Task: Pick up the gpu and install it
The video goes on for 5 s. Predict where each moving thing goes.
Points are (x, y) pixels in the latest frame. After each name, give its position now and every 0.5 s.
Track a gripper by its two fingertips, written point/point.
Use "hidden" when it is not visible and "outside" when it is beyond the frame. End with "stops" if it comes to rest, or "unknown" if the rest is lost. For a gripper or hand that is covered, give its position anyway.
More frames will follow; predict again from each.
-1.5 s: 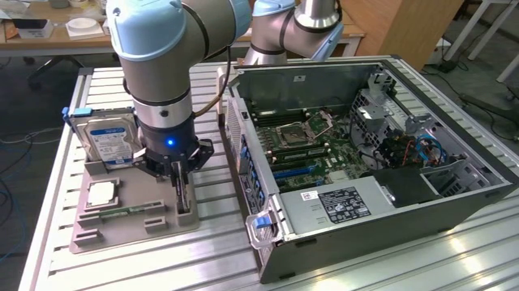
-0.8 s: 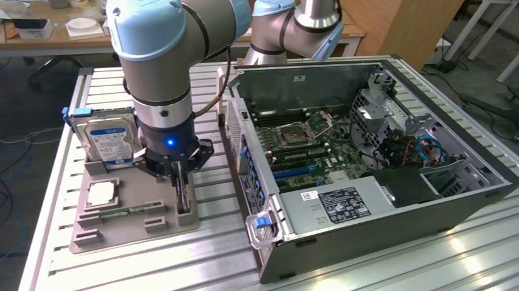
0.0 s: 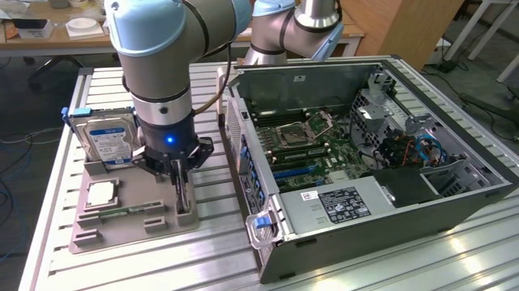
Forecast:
black graphics card: (179, 174) (179, 172) (178, 169) (177, 167) (177, 164) (176, 161) (176, 158) (175, 156) (175, 155) stops
gripper: (185, 181)/(176, 183) (185, 179)/(176, 181) (184, 177)/(175, 178) (184, 174)/(174, 176) (183, 171)/(174, 173) (183, 168)/(173, 170) (183, 166)/(173, 168) (182, 164)/(172, 165) stops

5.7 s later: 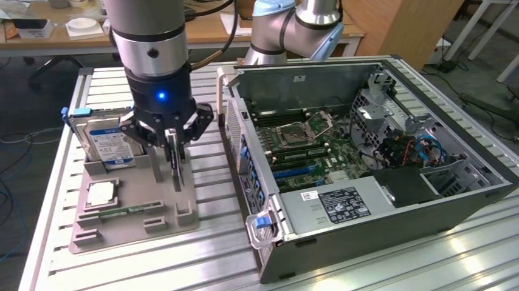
black graphics card: (174, 150) (174, 148) (174, 146) (174, 144) (174, 143) (173, 141) (173, 139) (172, 137) (172, 135) (171, 131) (171, 127)
gripper: (181, 158)/(171, 160) (181, 157)/(171, 159) (181, 155)/(171, 157) (181, 153)/(170, 155) (181, 152)/(170, 153) (180, 151)/(170, 152) (180, 149)/(170, 151) (180, 147)/(169, 149) (179, 144)/(169, 146) (179, 141)/(168, 142) (178, 137)/(167, 138)

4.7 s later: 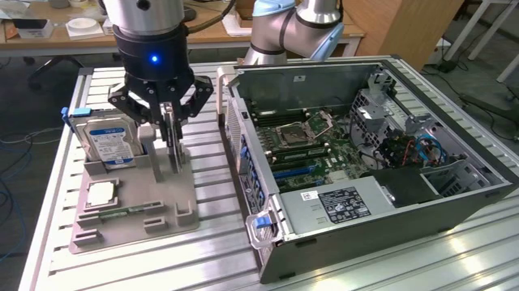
black graphics card: (171, 129) (171, 126) (170, 122) (170, 119) (169, 115) (168, 112) (168, 107) (167, 103) (167, 99) (166, 96) (165, 93)
gripper: (179, 139)/(167, 141) (178, 135)/(167, 137) (177, 131)/(166, 133) (177, 127)/(165, 129) (176, 124)/(164, 125) (176, 120)/(164, 122) (175, 116)/(163, 118) (174, 112)/(162, 114) (173, 107)/(161, 109) (173, 104)/(160, 105) (173, 101)/(160, 102)

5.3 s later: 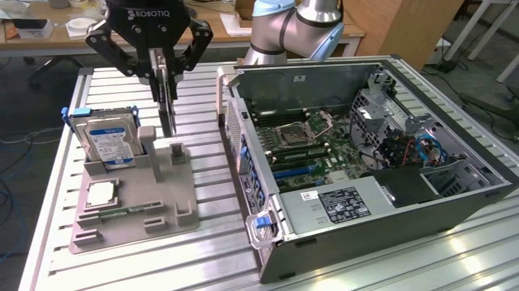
black graphics card: (165, 91) (165, 89) (165, 88) (165, 87) (166, 86) (169, 86) (172, 85) (175, 85) (179, 85) (182, 84) (185, 84)
gripper: (172, 100)/(160, 102) (172, 99)/(159, 101) (172, 97)/(159, 98) (172, 96)/(159, 97) (174, 96)/(161, 97) (177, 95)/(164, 97) (180, 95)/(167, 97) (183, 95)/(170, 96) (186, 95)/(173, 96) (188, 94)/(176, 96) (191, 94)/(178, 95)

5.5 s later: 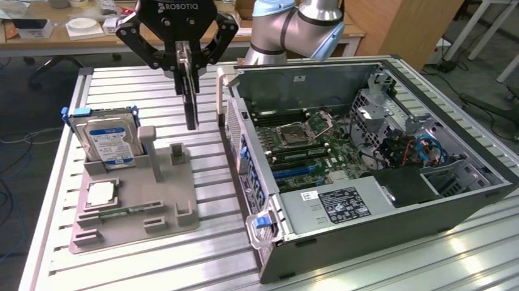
black graphics card: (188, 84) (191, 84) (193, 83) (196, 83) (199, 83) (202, 83) (204, 82) (208, 82) (211, 82) (214, 82) (217, 82)
gripper: (194, 94)/(181, 95) (197, 94)/(184, 95) (199, 93)/(186, 95) (201, 93)/(189, 94) (203, 93)/(191, 94) (206, 93)/(193, 94) (208, 92)/(196, 94) (211, 92)/(199, 94) (214, 92)/(202, 93) (217, 92)/(205, 93) (220, 91)/(208, 93)

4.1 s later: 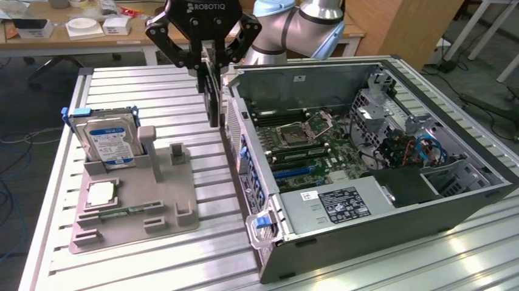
black graphics card: (212, 82) (215, 82) (218, 82) (221, 82) (225, 81) (228, 81) (231, 81) (234, 81) (237, 81) (241, 81) (244, 80)
gripper: (215, 92)/(203, 93) (218, 92)/(206, 93) (220, 91)/(208, 93) (223, 91)/(211, 92) (226, 91)/(214, 92) (229, 90)/(218, 92) (232, 90)/(221, 91) (235, 90)/(224, 91) (238, 90)/(227, 91) (241, 89)/(230, 91) (244, 89)/(233, 90)

